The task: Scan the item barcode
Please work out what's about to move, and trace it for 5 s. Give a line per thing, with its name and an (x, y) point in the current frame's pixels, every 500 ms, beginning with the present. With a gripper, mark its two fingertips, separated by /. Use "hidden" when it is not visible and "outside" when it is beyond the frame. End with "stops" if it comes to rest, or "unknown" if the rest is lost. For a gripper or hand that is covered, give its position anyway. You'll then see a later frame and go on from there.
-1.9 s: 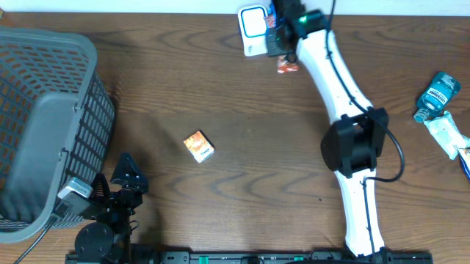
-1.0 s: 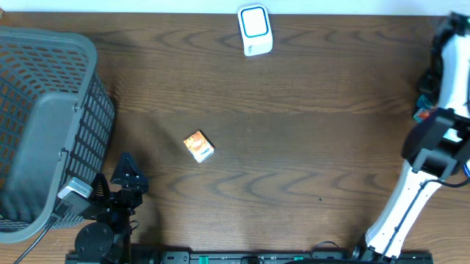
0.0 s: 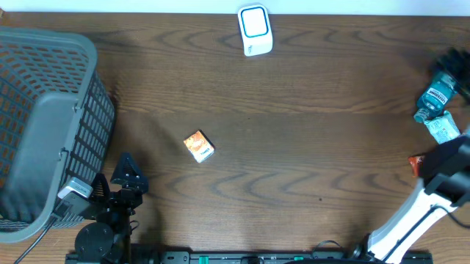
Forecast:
small orange tissue pack: (199, 147) (199, 147) (199, 147) (199, 147) (199, 147) (199, 152) (201, 157) (211, 159) (221, 162) (231, 137) (242, 71)
robot's right gripper: (422, 67)/(453, 94) (255, 82)/(289, 89) (199, 134)/(233, 137) (194, 142)/(218, 151) (201, 145)/(213, 152) (202, 151)/(202, 151) (211, 155)/(211, 155) (233, 166)/(233, 166) (235, 165)/(235, 165) (239, 156)/(239, 156) (251, 64)/(251, 64)

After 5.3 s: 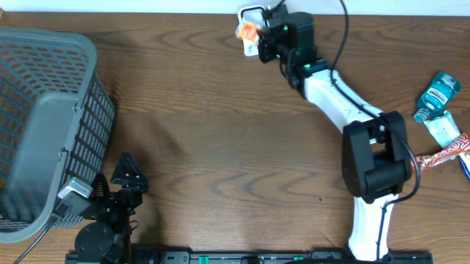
small orange tissue pack: (249, 32) (253, 22) (291, 40) (351, 79) (411, 117) (409, 114) (407, 111) stops
robot's right gripper: (259, 25)/(259, 25) (265, 24)/(265, 24) (284, 24)/(284, 24) (393, 73)/(393, 73) (415, 111)/(452, 120) (427, 47)/outside outside outside (454, 154)/outside (422, 164)/outside (378, 141)/(430, 142)

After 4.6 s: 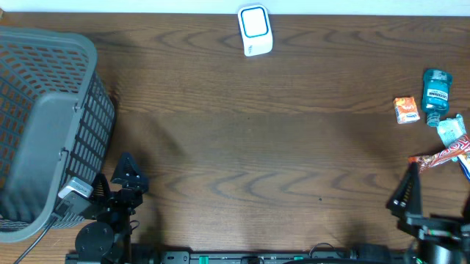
robot's left gripper: (102, 171)/(126, 153) (102, 171)/(126, 153) (102, 171)/(126, 153) (102, 171)/(126, 153) (102, 171)/(126, 153) (102, 171)/(126, 153) (102, 171)/(126, 153) (102, 171)/(126, 153) (101, 176)/(127, 156) (105, 155)/(137, 141) (118, 151)/(156, 147)
robot's right gripper: (412, 160)/outside (373, 139)/(421, 141) (360, 139)/(404, 141) (359, 142)/(400, 148) (356, 146)/(395, 153) stops

